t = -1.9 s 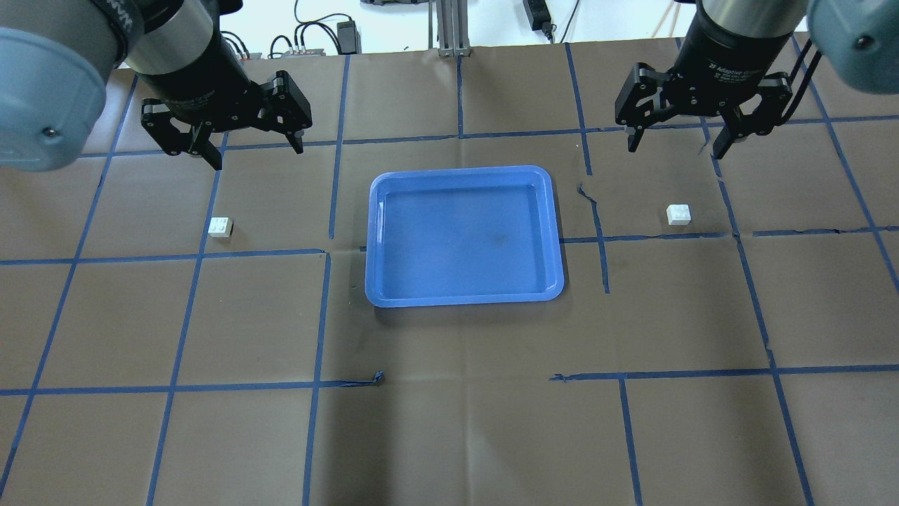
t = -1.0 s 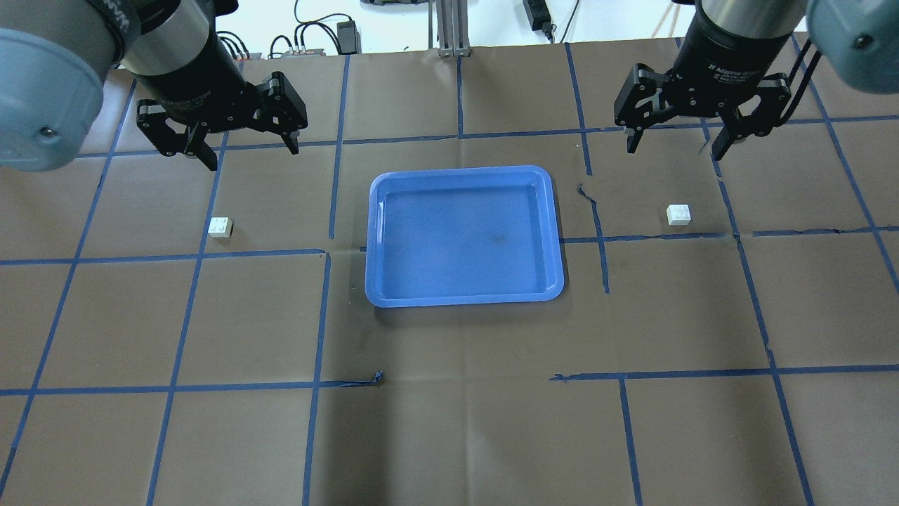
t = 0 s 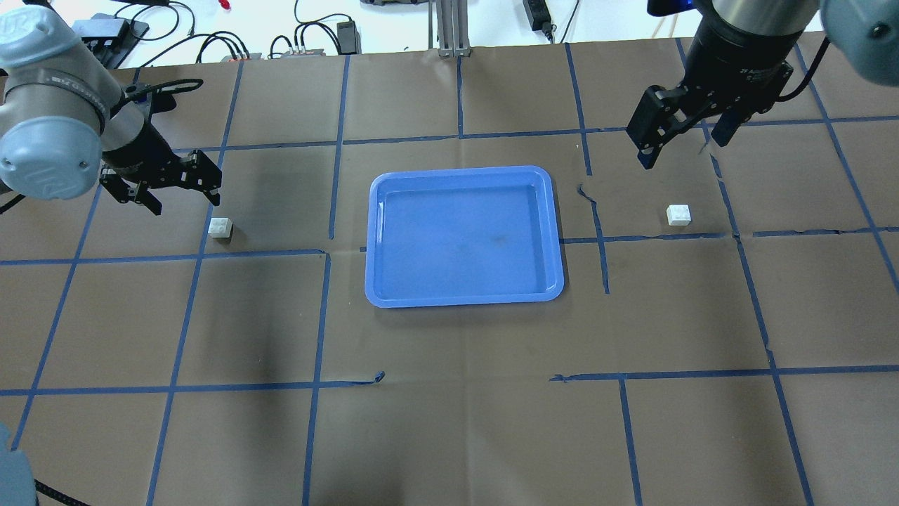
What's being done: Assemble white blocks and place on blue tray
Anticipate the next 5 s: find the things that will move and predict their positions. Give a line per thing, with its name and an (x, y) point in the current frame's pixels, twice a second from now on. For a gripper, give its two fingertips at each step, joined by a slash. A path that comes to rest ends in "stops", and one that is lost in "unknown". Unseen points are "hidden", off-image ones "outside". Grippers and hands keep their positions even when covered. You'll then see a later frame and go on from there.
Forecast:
small white block: (221, 228) (221, 228) (221, 228) (218, 228) (222, 216) hidden hidden hidden hidden hidden (451, 246)
robot's left gripper: (163, 209)/(216, 201) (187, 234)/(234, 227) (195, 230)/(237, 224) (210, 229)/(227, 227) (228, 211)/(245, 213) (320, 191)/(331, 203) (410, 211)/(414, 228) (444, 235)/(445, 253) (449, 239)/(449, 256) (450, 233)/(450, 265) (448, 210)/(448, 256)
robot's right gripper: (647, 162)/(715, 141) (724, 157)/(755, 110) (772, 132)/(768, 77) (736, 147)/(727, 97) (716, 203)/(709, 157) (700, 235)/(687, 191) (699, 234)/(688, 191) (689, 237)/(680, 194) (688, 240)/(679, 199) (685, 239)/(677, 205) (681, 230)/(677, 213)

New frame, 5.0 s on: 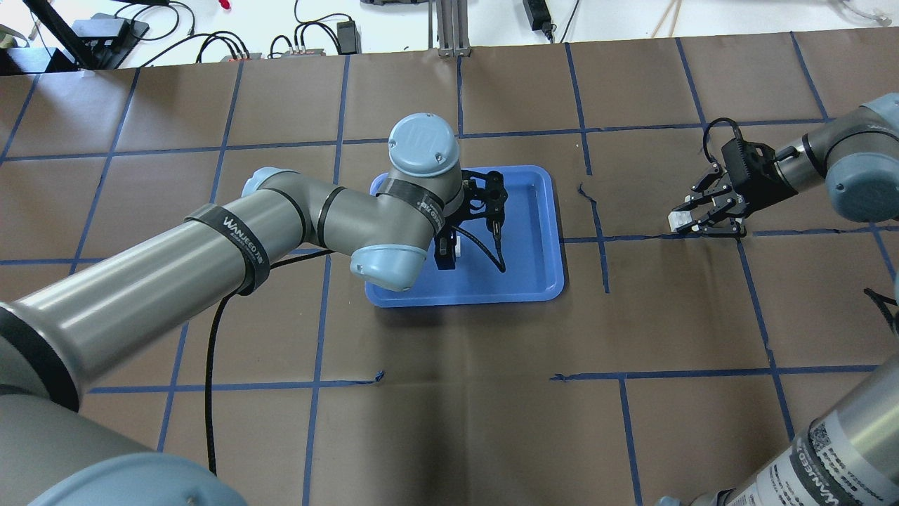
small white block: (680, 221) (677, 205) (658, 192) (591, 187) (525, 195) (487, 212) (478, 225) (475, 236) (472, 239) stops
robot's left gripper: (448, 211)/(449, 257) (437, 177)/(439, 227) (412, 175)/(418, 231) (353, 155)/(378, 213) (283, 137)/(322, 186) (253, 136)/(303, 177) (243, 140)/(306, 166) (222, 146)/(294, 156) (210, 154)/(286, 150) (198, 162)/(274, 155) (200, 166)/(276, 160)
robot's right gripper: (681, 231)/(677, 213) (683, 221)/(680, 204) (660, 201)/(658, 183) (591, 194)/(589, 177) (520, 204)/(521, 186) (482, 222)/(483, 204) (474, 237)/(475, 220) (472, 247)/(473, 230) (471, 249)/(473, 232) stops

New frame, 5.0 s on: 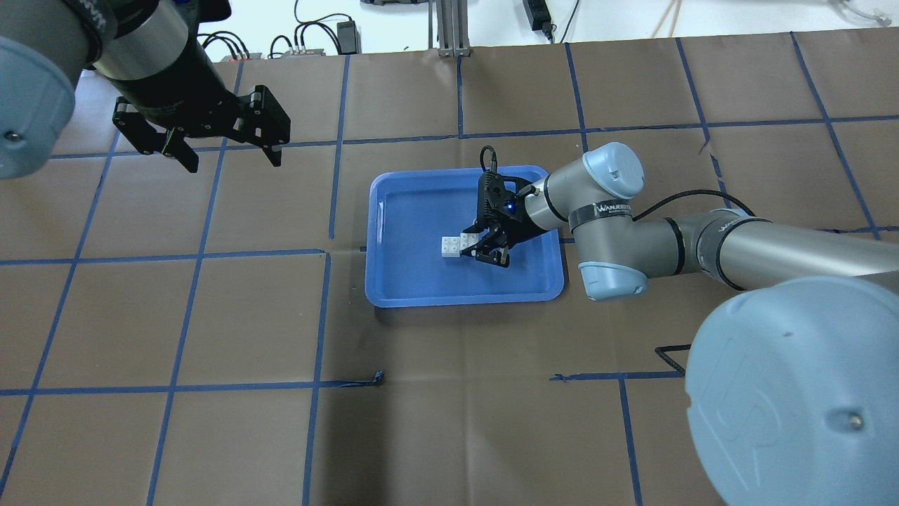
robot's right gripper: (467, 253)/(468, 236) (467, 257)/(468, 240) (467, 258)/(468, 240) (466, 258)/(467, 241) (465, 262)/(466, 238) (465, 263)/(466, 233) (467, 244)/(477, 201) (501, 209)/(528, 173) (555, 174)/(607, 156) (633, 159)/(708, 155) (643, 164)/(728, 168)

